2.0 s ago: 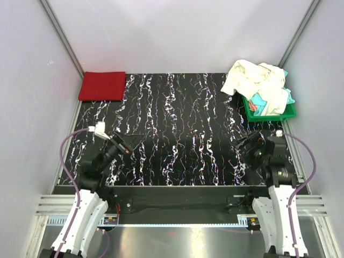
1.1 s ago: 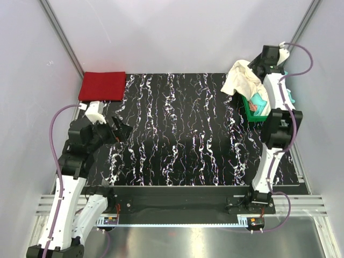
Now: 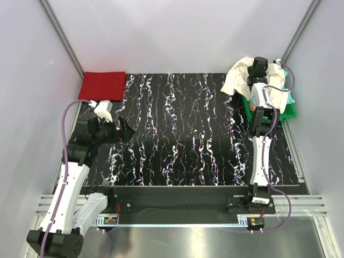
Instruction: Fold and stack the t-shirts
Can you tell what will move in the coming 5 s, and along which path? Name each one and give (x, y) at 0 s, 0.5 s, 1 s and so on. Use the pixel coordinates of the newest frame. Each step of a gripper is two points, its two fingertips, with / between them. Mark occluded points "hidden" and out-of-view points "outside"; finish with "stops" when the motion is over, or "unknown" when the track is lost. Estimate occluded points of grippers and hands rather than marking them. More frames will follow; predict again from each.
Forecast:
cream t-shirt: (257, 83) (267, 54) (210, 54) (162, 138) (162, 138) (163, 138) (163, 138) (167, 136) (163, 121) (148, 102) (162, 113)
robot's left gripper: (117, 131)/(134, 131) (118, 131)/(135, 129) (114, 138)/(130, 133) (114, 150)/(127, 143) (152, 138)/(169, 139) (167, 124)/(183, 129) (173, 125)/(187, 130) (181, 127)/(181, 127) (136, 91)/(136, 91) (75, 91)/(75, 91) (137, 111)/(137, 111)
robot's right gripper: (253, 68)/(253, 68) (274, 6)/(274, 6) (205, 29)/(207, 31) (198, 146)/(206, 150) (206, 136)/(214, 141) (197, 126)/(206, 133) (196, 127)/(203, 132) (201, 129)/(201, 129) (215, 101)/(215, 101) (168, 45)/(168, 45) (200, 66)/(200, 66)

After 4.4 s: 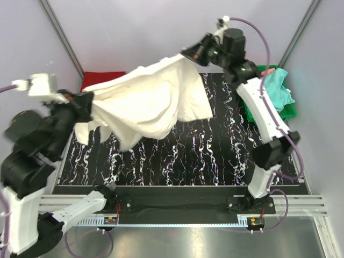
cream t-shirt: (146, 101) (160, 111) (174, 122) (183, 129) stops
robot's left gripper: (89, 91)/(89, 91) (106, 100)/(106, 100) (189, 153)/(202, 160) (141, 132)/(155, 131) (130, 150)/(141, 146) (132, 159)/(140, 154) (131, 159)/(137, 155) (132, 158)/(137, 154) stops
robot's right gripper: (183, 53)/(183, 53) (181, 55)/(181, 55) (228, 106)/(233, 111) (197, 135)/(206, 138) (197, 149)/(207, 150) (201, 151)/(209, 153) (201, 152)/(210, 154) (202, 154)/(211, 156) (202, 154)/(211, 156) (203, 155)/(211, 158) (203, 156)/(212, 159)

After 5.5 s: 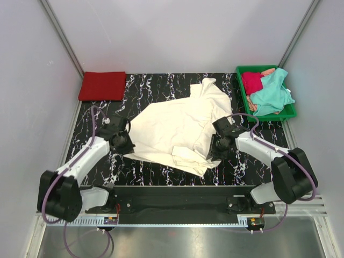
cream t-shirt: (182, 129) (179, 129) (177, 126) (178, 125) (178, 125) (178, 125) (178, 125) (178, 125) (178, 125) (179, 123) (178, 111)
robot's left gripper: (133, 151)/(133, 151) (131, 161)/(131, 161) (135, 164)/(135, 164) (137, 164)/(137, 164) (139, 165)/(139, 165) (140, 165)/(140, 165) (141, 165)/(141, 165) (141, 165)/(141, 165) (141, 165)/(141, 165) (139, 155)/(139, 155) (120, 106)/(120, 106)
robot's right gripper: (208, 158)/(212, 160) (213, 143)/(216, 144) (215, 122)/(223, 125) (177, 149)/(183, 153) (175, 149)/(181, 155) (176, 146)/(181, 152) (175, 142)/(178, 145) (178, 142)/(179, 146) (179, 146)/(179, 146) (199, 138)/(199, 138) (215, 81)/(215, 81)

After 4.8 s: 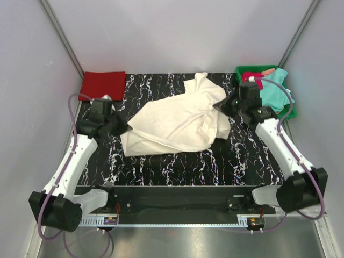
cream t-shirt: (179, 120) (177, 92) (175, 65) (163, 61) (161, 48) (171, 54) (176, 114) (175, 126) (173, 139) (173, 138) (174, 136)
robot's left gripper: (131, 128)/(131, 128) (95, 50)/(95, 50) (81, 34)/(81, 34) (64, 2)/(64, 2) outside (81, 35)/(81, 35) (109, 139)/(109, 139) (103, 163)/(103, 163) (89, 160)/(97, 144) (126, 132)/(138, 126) (124, 127)/(133, 118)
robot's right gripper: (215, 106)/(215, 106) (221, 25)/(221, 25) (235, 3)/(235, 3) outside outside (255, 10)/(255, 10) (223, 144)/(223, 144) (222, 177)/(223, 177) (221, 155)/(231, 164) (223, 117)/(231, 122) (216, 109)/(224, 113)

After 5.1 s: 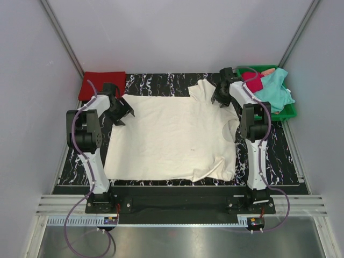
cream t-shirt: (174, 135) (174, 126) (174, 126) (174, 126) (174, 126) (174, 126) (174, 126) (174, 126) (173, 125) (173, 123) (174, 120)
robot's left gripper: (125, 125)/(134, 116) (128, 115)/(138, 107) (116, 132)/(126, 122) (103, 165)/(114, 152) (103, 170)/(108, 161) (107, 171)/(110, 166) (108, 170)/(109, 167) (109, 168)/(109, 168) (109, 168)/(109, 168) (108, 167)/(108, 167) (107, 152)/(107, 152)
robot's right gripper: (213, 104)/(221, 107) (209, 90)/(218, 93) (217, 113)/(228, 117) (216, 146)/(227, 151) (217, 146)/(227, 150) (216, 143)/(225, 147) (215, 144)/(226, 147) (217, 143)/(227, 145) (222, 143)/(222, 143) (227, 142)/(227, 142) (226, 132)/(226, 132)

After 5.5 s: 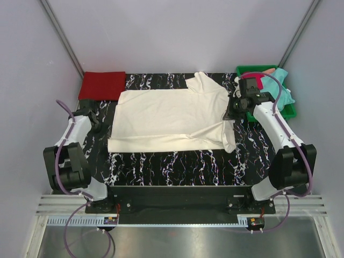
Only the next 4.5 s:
robot's left gripper: (109, 137)/(109, 137) (110, 134)/(111, 134) (111, 134)/(111, 134) (111, 131)/(111, 131) (111, 132)/(112, 131) (111, 133)/(112, 132) (104, 136)/(112, 127) (115, 136)/(119, 132) (122, 141)/(124, 139) (122, 145)/(122, 144)
robot's right gripper: (224, 119)/(224, 119) (224, 117)/(224, 117) (225, 116)/(225, 116) (225, 116)/(225, 116) (224, 114)/(224, 114) (222, 113)/(222, 113) (218, 110)/(221, 111) (235, 124)/(242, 130) (229, 152)/(230, 154) (224, 152)/(224, 152)

